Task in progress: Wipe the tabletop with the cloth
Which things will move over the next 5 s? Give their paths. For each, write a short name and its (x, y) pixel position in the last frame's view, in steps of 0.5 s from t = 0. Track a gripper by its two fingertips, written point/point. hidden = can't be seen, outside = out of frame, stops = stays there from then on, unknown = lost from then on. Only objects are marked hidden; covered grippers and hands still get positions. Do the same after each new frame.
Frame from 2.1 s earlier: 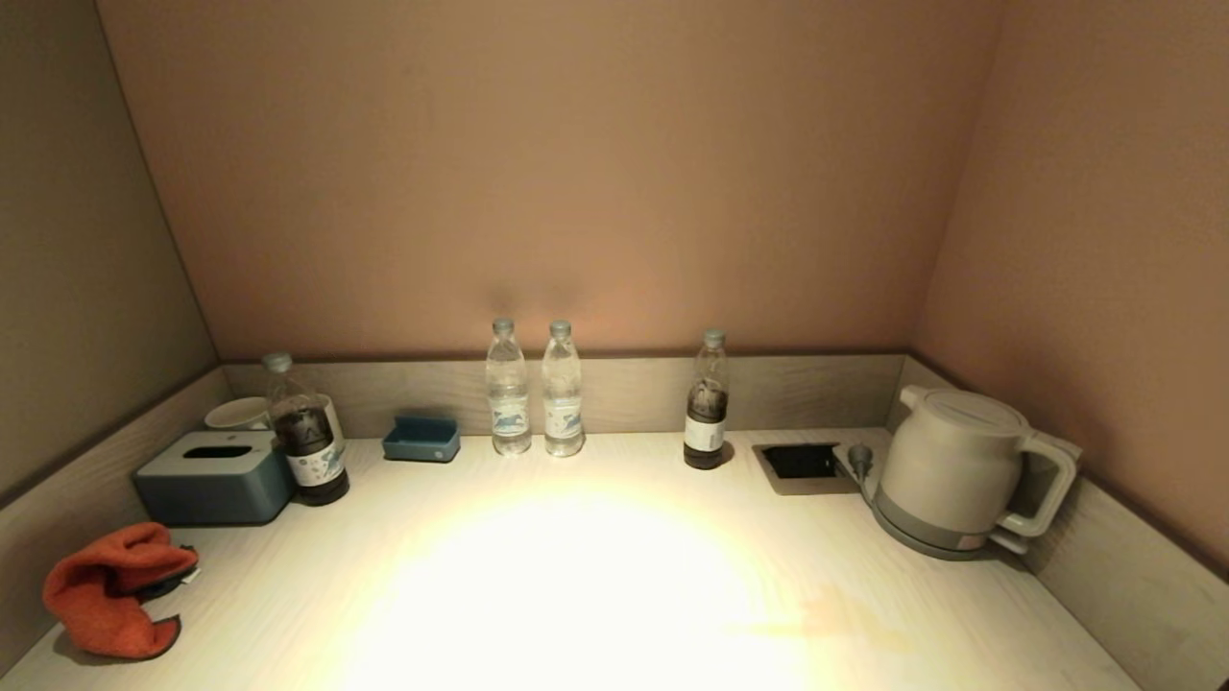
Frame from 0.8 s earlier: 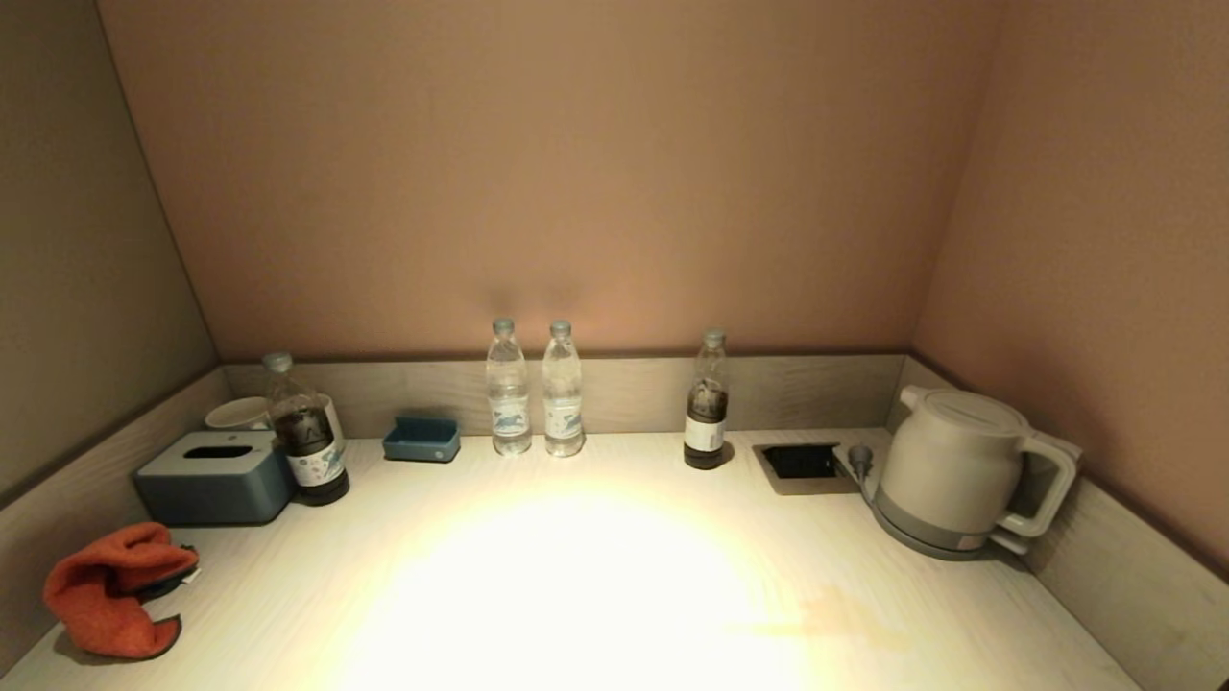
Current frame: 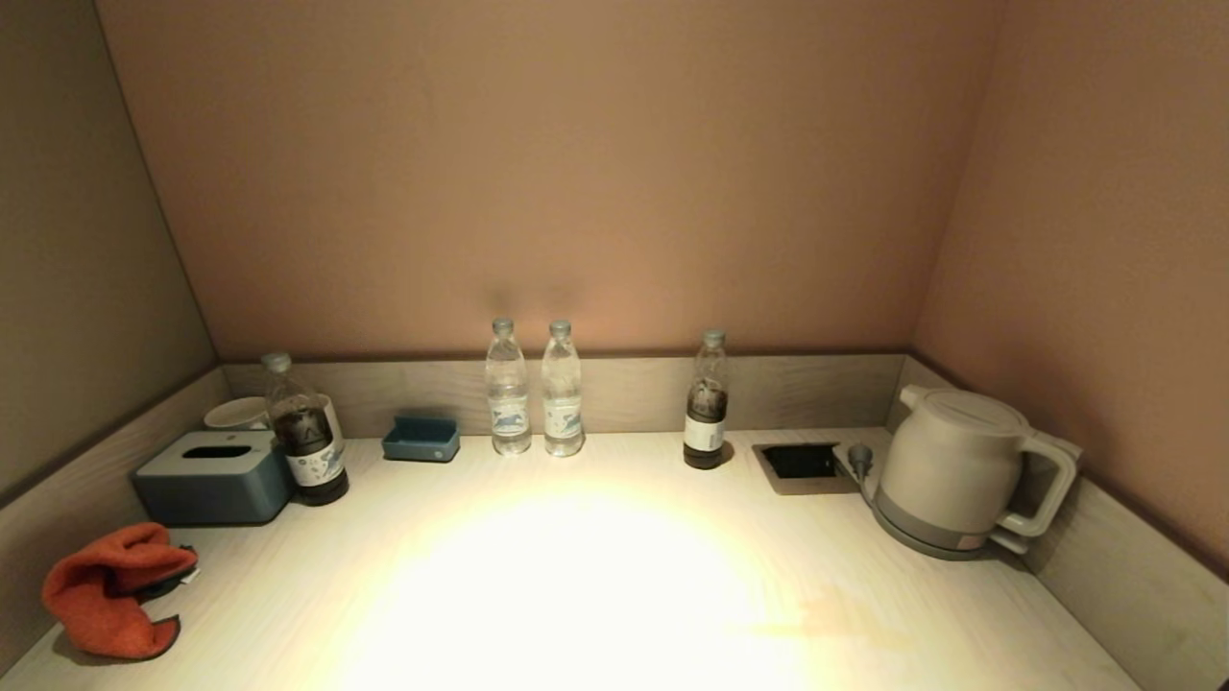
orange cloth: (115, 591) (115, 591) (115, 591) (115, 591) (115, 591) (115, 591) (115, 591) (116, 591) (122, 590) (129, 577) (126, 527)
robot's left gripper: outside outside (76, 550)/(80, 548) (90, 540)/(94, 539) (73, 559)/(93, 553) (21, 561)/(108, 531) (31, 570)/(135, 527) (51, 584)/(158, 537) (82, 583)/(157, 549) (115, 551)/(119, 549) (83, 490)/(88, 487)

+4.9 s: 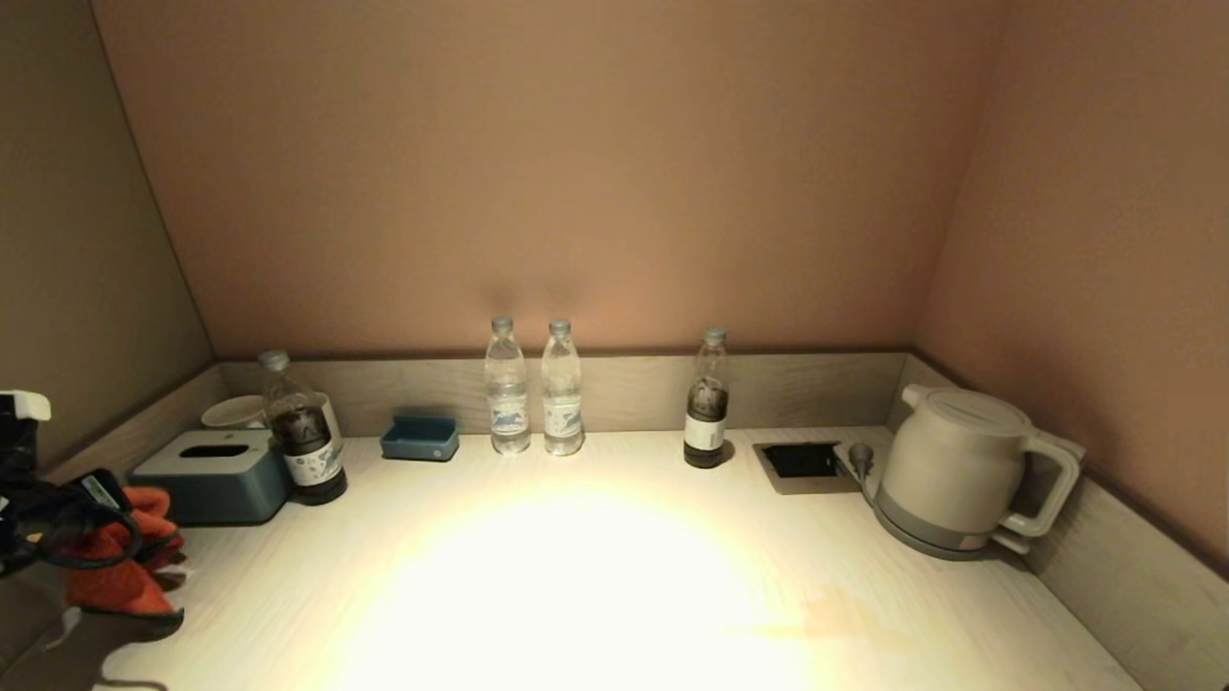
orange cloth: (125, 553) (130, 456) (248, 454) (358, 481) (439, 486) (505, 473) (519, 486) (530, 500) (535, 510) (540, 520) (551, 532)
robot's left gripper: (96, 515)/(101, 513) (85, 415)/(90, 412) (224, 398)/(227, 396) (338, 446)/(340, 445) (417, 432)/(420, 431) (489, 433)/(492, 432) (510, 452)/(513, 452) (514, 459)/(517, 459) (515, 471)/(518, 470) (531, 500)/(535, 499) (549, 515)/(552, 514)

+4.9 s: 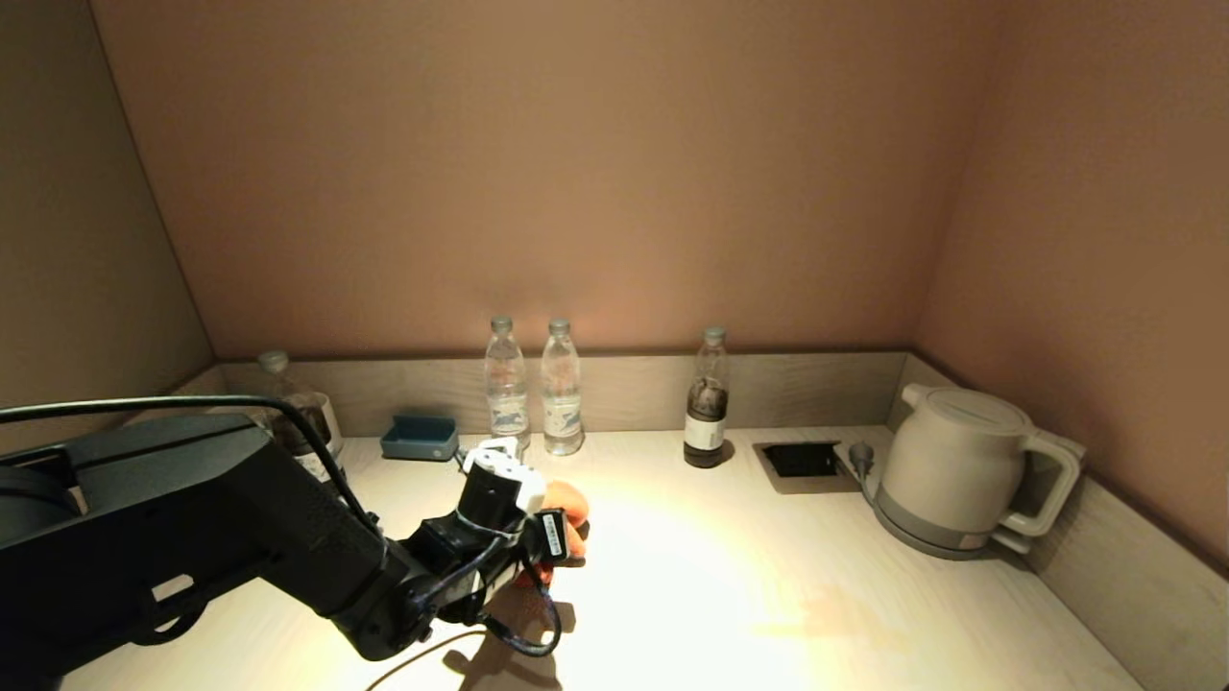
orange cloth: (549, 530) (567, 545) (602, 577) (635, 610) (644, 614) (590, 563) (527, 503) (504, 500) (488, 506) (471, 506) (476, 512)
robot's left gripper: (545, 511)/(548, 510) (567, 531)/(570, 530) (600, 566)/(604, 566) (634, 598)/(638, 598) (637, 595)/(641, 595) (586, 511)/(590, 511) (518, 458)/(522, 458) (477, 476)/(481, 476) (459, 506)/(463, 506) (460, 459)/(464, 458) (461, 427)/(464, 426)

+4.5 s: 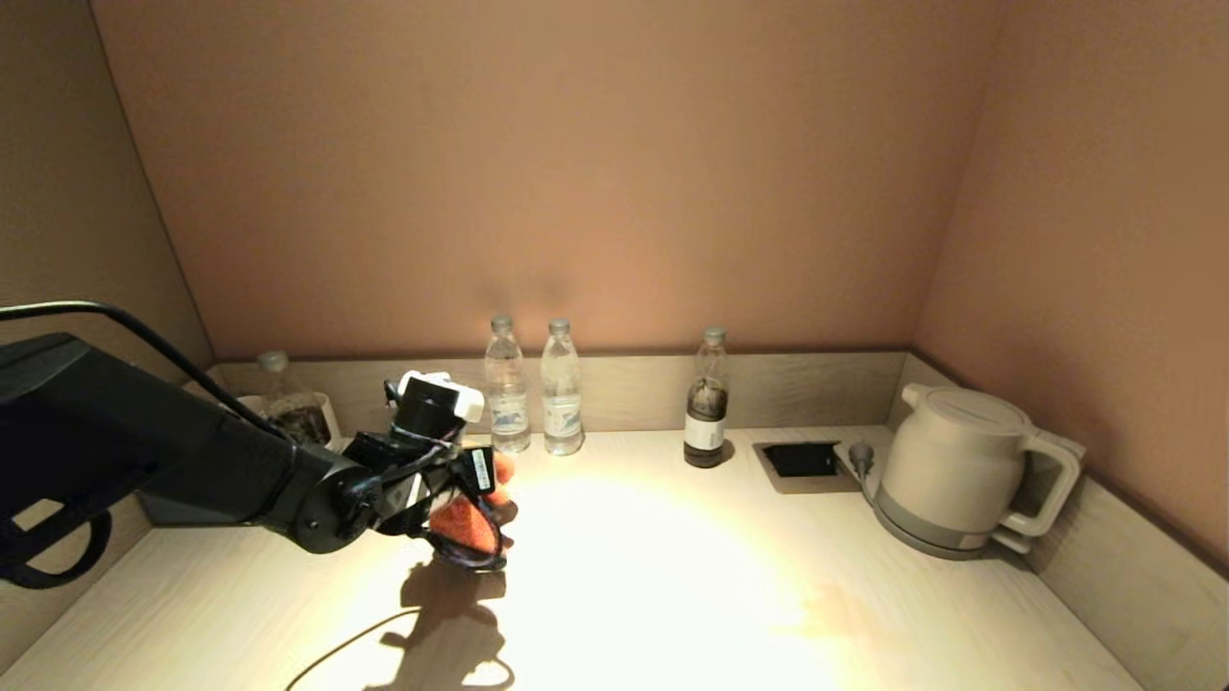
orange cloth: (470, 505) (476, 512) (482, 519) (505, 528) (536, 537) (566, 542) (586, 557) (577, 545) (569, 533) (556, 519) (492, 468)
robot's left gripper: (459, 456)/(463, 455) (461, 430)/(465, 429) (484, 463)/(488, 463) (516, 485)/(520, 484) (545, 505)/(549, 505) (566, 520)/(570, 520) (580, 530)/(584, 530) (584, 534)/(589, 535) (576, 513)/(580, 513) (542, 477)/(546, 477) (487, 430)/(491, 430)

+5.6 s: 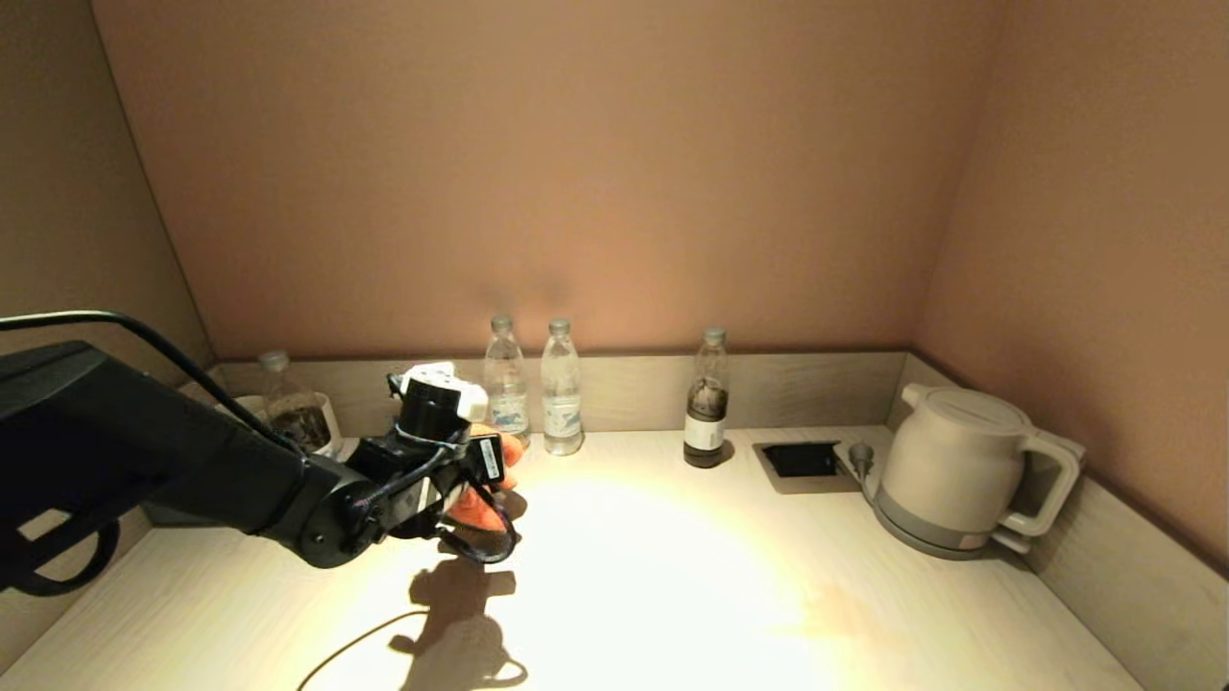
orange cloth: (480, 482) (467, 499) (452, 514) (429, 514) (414, 516) (454, 525) (499, 537) (532, 550) (574, 575) (604, 590) (597, 606)
robot's left gripper: (467, 439)/(471, 439) (466, 471)/(469, 471) (456, 485)/(459, 485) (400, 461)/(404, 461) (414, 479)/(418, 479) (462, 503)/(466, 503) (522, 520)/(526, 519) (553, 533)/(556, 533) (596, 558)/(600, 558) (626, 578)/(630, 578) (595, 610)/(599, 610)

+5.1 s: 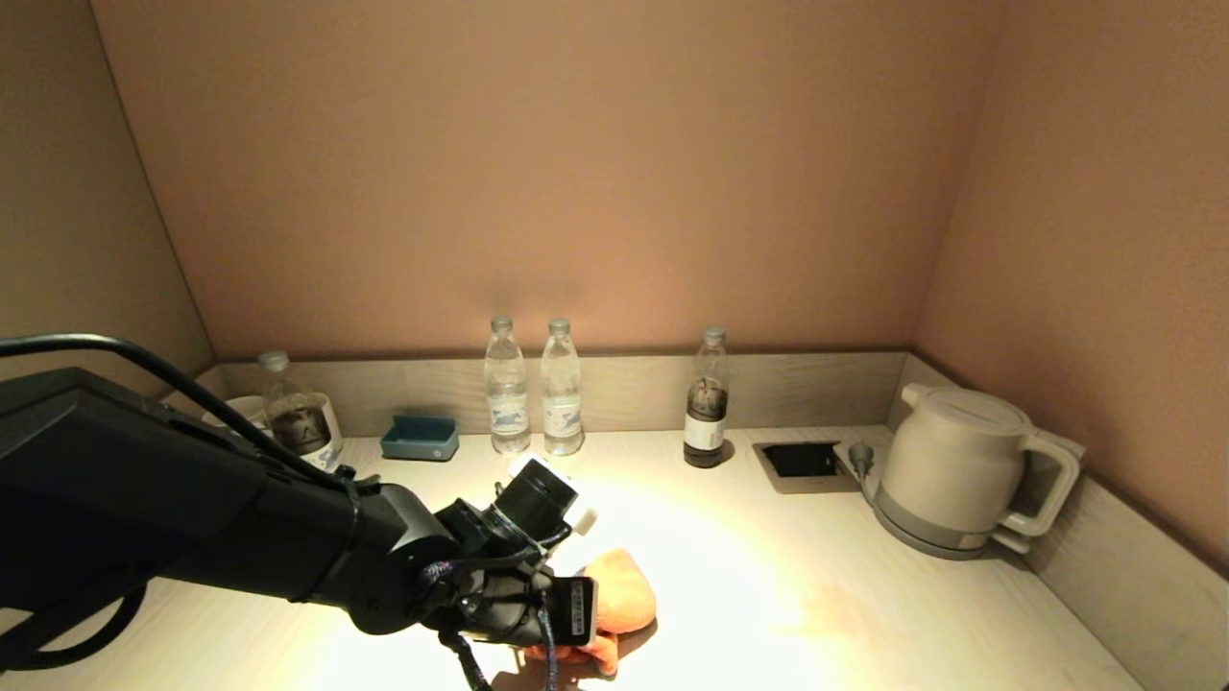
orange cloth: (593, 610) (523, 584) (498, 580) (526, 592) (570, 602) (611, 609) (641, 618) (658, 629) (670, 641) (662, 636) (649, 626)
robot's left gripper: (574, 613)/(577, 613) (482, 547)/(486, 546) (459, 557)/(463, 556) (497, 568)/(501, 568) (550, 575)/(554, 575) (620, 574)/(624, 574) (658, 583)/(661, 583) (682, 593)/(686, 593) (688, 605)/(692, 605) (685, 603)/(689, 604) (652, 573)/(656, 573)

